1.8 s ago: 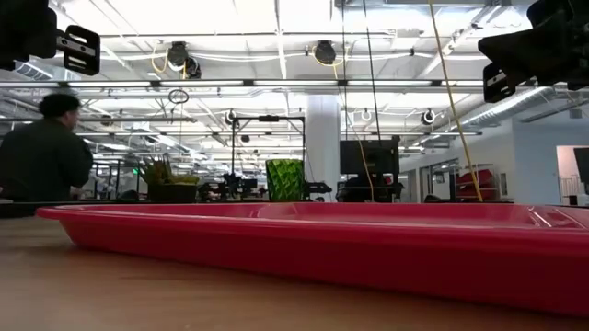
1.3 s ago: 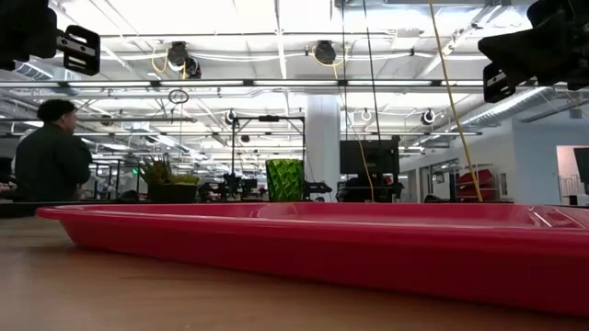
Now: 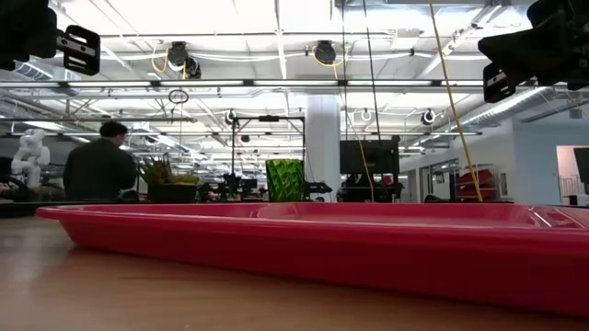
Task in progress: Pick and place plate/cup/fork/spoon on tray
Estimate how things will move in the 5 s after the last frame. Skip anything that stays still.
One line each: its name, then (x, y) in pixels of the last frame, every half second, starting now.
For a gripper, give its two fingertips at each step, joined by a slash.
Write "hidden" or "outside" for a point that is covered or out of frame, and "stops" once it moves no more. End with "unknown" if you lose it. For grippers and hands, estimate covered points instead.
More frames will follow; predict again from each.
robot's left gripper: outside outside outside outside (151, 73)/(150, 70) (180, 74)/(178, 69) (175, 102)/(167, 93) (174, 93)/(166, 78) (200, 138)/(195, 125) (205, 179)/(201, 170) (181, 200)/(174, 196)
robot's right gripper: (484, 55)/(484, 55) (484, 52)/(484, 52) (485, 21)/(485, 21) (485, 4)/(483, 5) (430, 28)/(428, 42) (403, 94)/(406, 96) (446, 171)/(449, 165) (469, 197)/(471, 190) (471, 199)/(472, 192) (465, 198)/(465, 191) (472, 206)/(473, 199)

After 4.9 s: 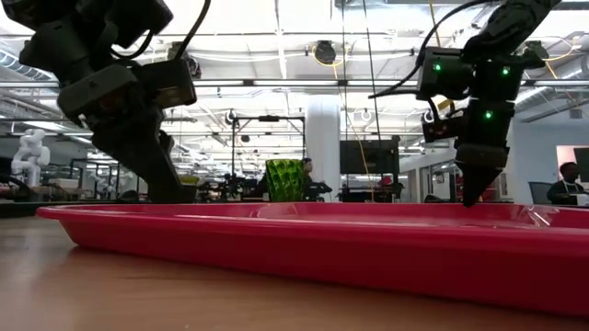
red rectangular tray: (344, 243) (346, 241) (296, 239) (296, 230) (290, 227) (284, 228) (296, 227) (307, 227) stops
robot's left gripper: (183, 197)/(176, 193) (172, 208)/(167, 211) (175, 211)/(172, 216) (180, 204)/(181, 213) (188, 198)/(192, 206) (195, 195)/(199, 201) (188, 169)/(189, 170) (139, 185)/(139, 182) (119, 187)/(123, 179) (115, 187)/(125, 177) (190, 140)/(194, 117)
robot's right gripper: (468, 201)/(469, 193) (483, 217)/(485, 210) (500, 222)/(504, 221) (526, 225)/(525, 224) (548, 226)/(547, 227) (554, 202)/(552, 208) (535, 204)/(535, 199) (518, 197)/(519, 189) (453, 158)/(458, 152) (442, 181)/(452, 179) (437, 185)/(444, 184)

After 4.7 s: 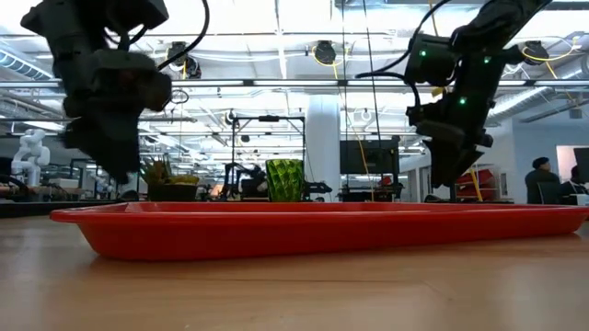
red rectangular tray: (307, 227) (307, 227) (307, 227) (307, 227) (307, 227) (312, 227) (331, 227) (331, 227) (331, 227) (346, 227) (350, 226)
robot's left gripper: (128, 183)/(137, 171) (218, 102)/(219, 72) (163, 154)/(183, 130) (160, 183)/(188, 158) (122, 170)/(158, 153) (104, 201)/(145, 189) (107, 215)/(148, 205) (113, 214)/(152, 205) (110, 215)/(145, 209) (132, 210)/(162, 203) (128, 209)/(151, 209)
robot's right gripper: (436, 184)/(446, 182) (438, 185)/(444, 184) (452, 189)/(459, 187) (458, 190)/(461, 187) (459, 190)/(458, 187) (453, 189)/(452, 186) (459, 199)/(458, 193) (449, 197)/(451, 192) (448, 197)/(453, 194) (472, 214)/(477, 210) (473, 213)/(478, 213)

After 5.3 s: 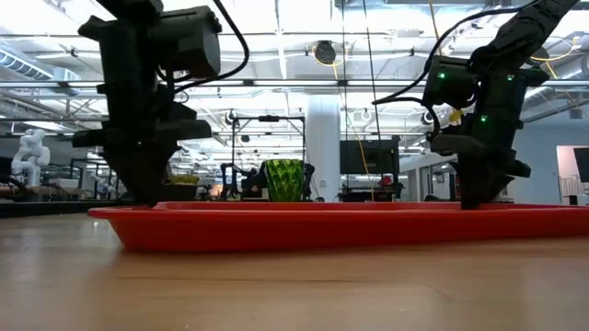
red rectangular tray: (344, 224) (309, 230) (306, 231) (349, 223) (345, 224) (342, 225) (342, 225) (342, 225) (335, 226) (329, 226) (325, 226)
robot's left gripper: (148, 207)/(155, 207) (186, 203)/(187, 203) (205, 196)/(206, 196) (218, 190)/(219, 190) (219, 190)/(220, 190) (219, 190)/(220, 190) (219, 190)/(220, 190) (219, 190)/(220, 190) (219, 190)/(220, 190) (219, 190)/(220, 190) (214, 195)/(215, 195)
robot's right gripper: (475, 213)/(478, 213) (486, 215)/(489, 216) (493, 215)/(497, 215) (509, 216)/(513, 217) (524, 218)/(529, 219) (529, 219)/(534, 219) (529, 219)/(534, 219) (523, 217)/(536, 219) (509, 215)/(531, 219) (495, 211)/(518, 217) (502, 210)/(526, 217)

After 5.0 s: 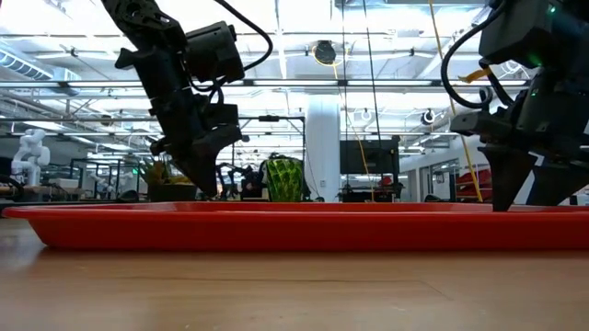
red rectangular tray: (325, 226) (322, 226) (309, 226) stops
robot's left gripper: (214, 195)/(215, 195) (214, 195)/(215, 195) (228, 190)/(229, 190) (237, 182)/(238, 182) (237, 183)/(238, 183) (225, 187)/(221, 180) (247, 124)/(219, 114) (88, 90)/(55, 81) outside outside outside
robot's right gripper: (502, 210)/(526, 217) (507, 209)/(532, 217) (487, 184)/(508, 194) (491, 175)/(510, 183) (443, 152)/(452, 158) (413, 139)/(418, 137) (418, 147)/(421, 149) (414, 117)/(414, 124) (414, 95)/(413, 103) (415, 97)/(415, 105) (417, 102)/(417, 109)

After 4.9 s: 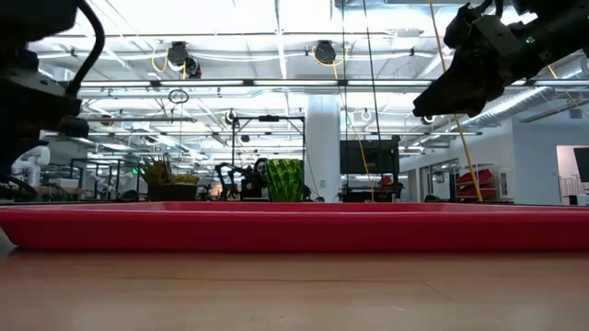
pink round plate: hidden hidden hidden (5, 90) (78, 87) (214, 89) (272, 127) (267, 180) (284, 191) (326, 199) (327, 200)
robot's left gripper: outside outside outside outside (67, 134)/(67, 134) (157, 119)/(157, 119) (162, 146)/(162, 146) (160, 169)/(161, 169) (175, 175)/(177, 174) (170, 179)/(182, 175) (204, 148)/(213, 141)
robot's right gripper: (417, 102)/(417, 109) (417, 102)/(417, 110) (417, 102)/(417, 110) (417, 102)/(417, 110) (417, 102)/(417, 110) (415, 98)/(415, 105) (423, 105)/(421, 109) (437, 102)/(430, 109) (438, 103)/(431, 109) (437, 102)/(430, 108) (439, 111)/(433, 116)

